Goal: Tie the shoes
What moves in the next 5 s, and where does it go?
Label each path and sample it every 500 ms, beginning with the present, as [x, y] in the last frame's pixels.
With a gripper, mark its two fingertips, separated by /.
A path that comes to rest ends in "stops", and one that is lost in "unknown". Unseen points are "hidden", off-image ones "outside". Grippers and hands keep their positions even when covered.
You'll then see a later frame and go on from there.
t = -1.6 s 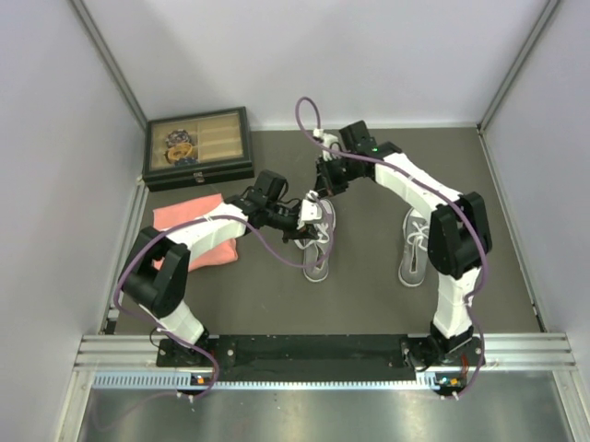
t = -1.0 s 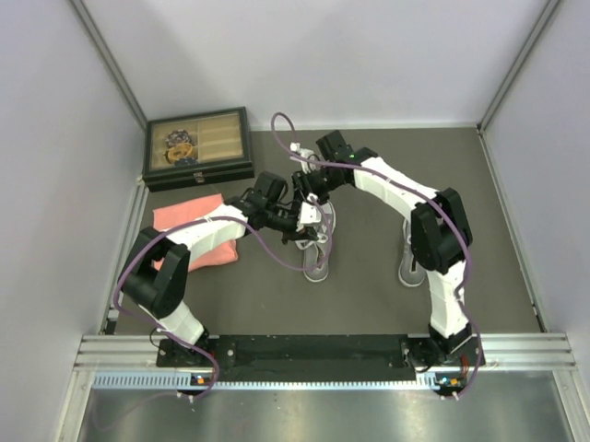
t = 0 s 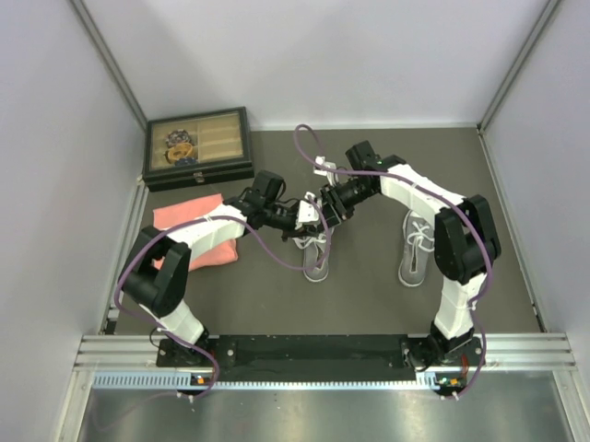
robot's left gripper: [318, 235]/[318, 235] [318, 234]/[318, 234] [281, 215]/[281, 228] [285, 222]/[281, 236] [286, 229]/[286, 230] [279, 232]/[279, 232] [308, 265]/[308, 265] [346, 264]/[346, 264] [351, 257]/[349, 269] [290, 224]/[293, 231] [295, 226]/[298, 230]
robot's right gripper: [317, 232]/[320, 229] [318, 230]/[318, 230] [321, 232]/[321, 232] [321, 232]/[321, 232] [321, 232]/[321, 232] [321, 229]/[321, 229] [320, 226]/[320, 226] [318, 224]/[318, 224] [317, 226]/[317, 226] [313, 228]/[313, 228] [307, 228]/[307, 228]

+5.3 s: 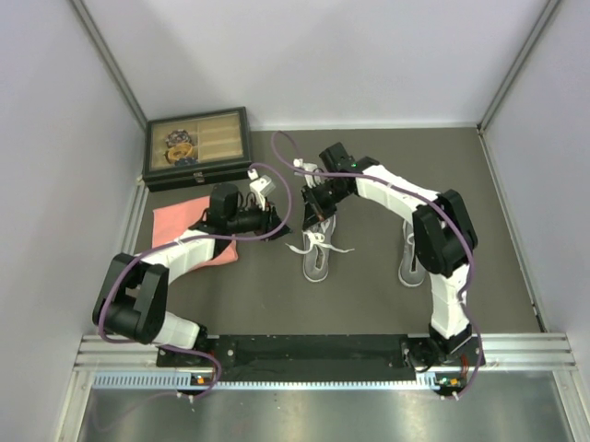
robot's left gripper: [290, 227]/[293, 230] [284, 223]/[290, 227] [274, 214]/[282, 224] [268, 213]/[275, 231] [276, 230]/[280, 243] [278, 233]/[282, 245] [278, 233]/[282, 245] [280, 233]/[285, 245] [296, 238]/[301, 253] [308, 239]/[314, 255] [311, 235]/[317, 252]
robot's right gripper: [303, 230]/[303, 230] [298, 227]/[302, 225] [312, 199]/[326, 187] [340, 186]/[359, 159] [346, 249]/[350, 239] [330, 251]/[332, 244] [327, 248]/[328, 243] [327, 248]/[327, 248] [325, 247]/[325, 247] [321, 244]/[321, 244] [320, 243]/[320, 243]

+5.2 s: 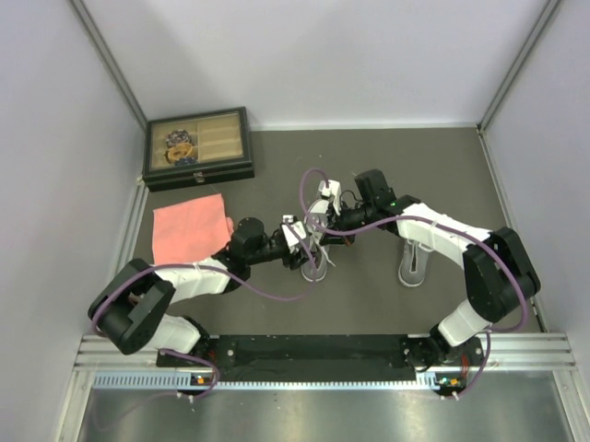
robot's left gripper: [313, 235]/[319, 253] [317, 239]/[322, 252] [318, 242]/[319, 245] [317, 246]/[317, 246] [317, 247]/[317, 247] [317, 247]/[317, 248] [318, 247]/[318, 247] [317, 247]/[317, 247] [315, 246]/[316, 248] [302, 229]/[308, 242] [301, 234]/[305, 242]
robot's right gripper: [320, 243]/[320, 243] [317, 240]/[317, 240] [313, 239]/[313, 239] [319, 243]/[320, 238] [317, 237]/[316, 229] [320, 246]/[317, 238] [316, 247]/[313, 242] [313, 246]/[312, 243] [313, 245]/[313, 245] [311, 237]/[311, 237] [313, 239]/[313, 239]

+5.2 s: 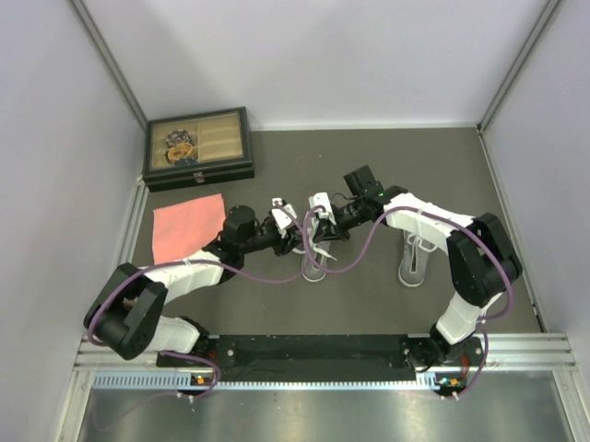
robot's left gripper: [302, 228]/[307, 237] [309, 227]/[312, 234] [304, 225]/[304, 225] [293, 215]/[301, 224] [303, 229]/[308, 238] [309, 234]/[311, 237] stops
robot's right gripper: [314, 240]/[314, 240] [314, 240]/[314, 240] [314, 237]/[314, 237] [315, 234]/[315, 234] [314, 230]/[314, 230] [313, 228]/[313, 228] [313, 228]/[313, 228] [313, 228]/[313, 228] [315, 229]/[315, 229] [322, 222]/[324, 221] [319, 235]/[322, 233]

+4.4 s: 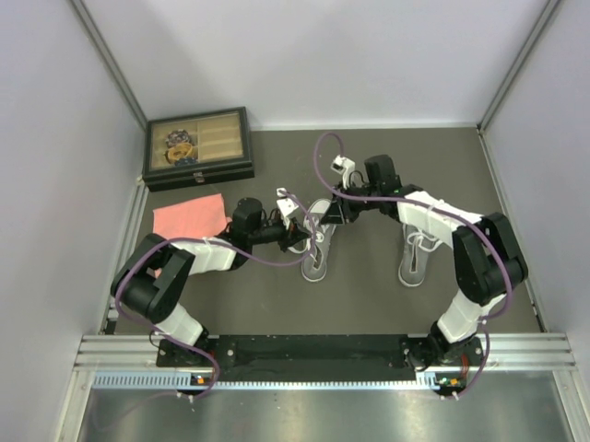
robot's right gripper: [321, 221]/[323, 219] [320, 234]/[323, 233] [320, 231]/[321, 230] [320, 233]/[320, 233] [318, 230]/[318, 230] [317, 229]/[317, 229] [316, 230]/[316, 230] [316, 230]/[316, 230] [321, 221]/[324, 219] [322, 221]/[325, 220] [320, 225]/[322, 225]

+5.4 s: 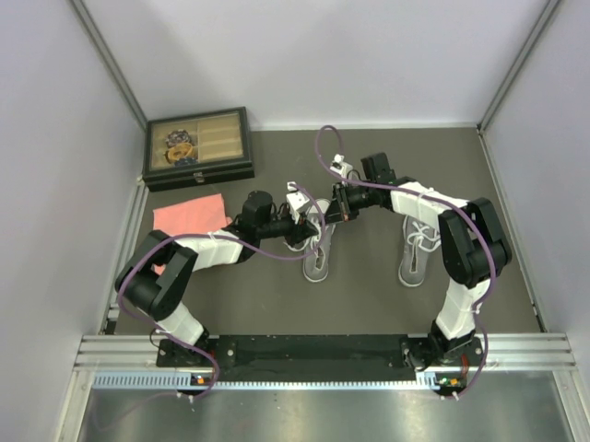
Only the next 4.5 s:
robot's left gripper: [317, 229]/[318, 231] [297, 220]/[301, 228] [302, 218]/[303, 229] [311, 223]/[310, 233] [311, 227]/[311, 227] [304, 227]/[304, 227] [299, 223]/[299, 223] [299, 223]/[300, 226] [300, 224]/[302, 233] [309, 239]/[310, 249]
robot's right gripper: [320, 224]/[320, 224] [321, 223]/[321, 223] [319, 224]/[319, 224] [319, 224]/[319, 224] [321, 226]/[321, 226] [332, 234]/[332, 234] [341, 236]/[341, 236] [341, 239]/[341, 239] [339, 242]/[339, 242] [339, 247]/[340, 246]

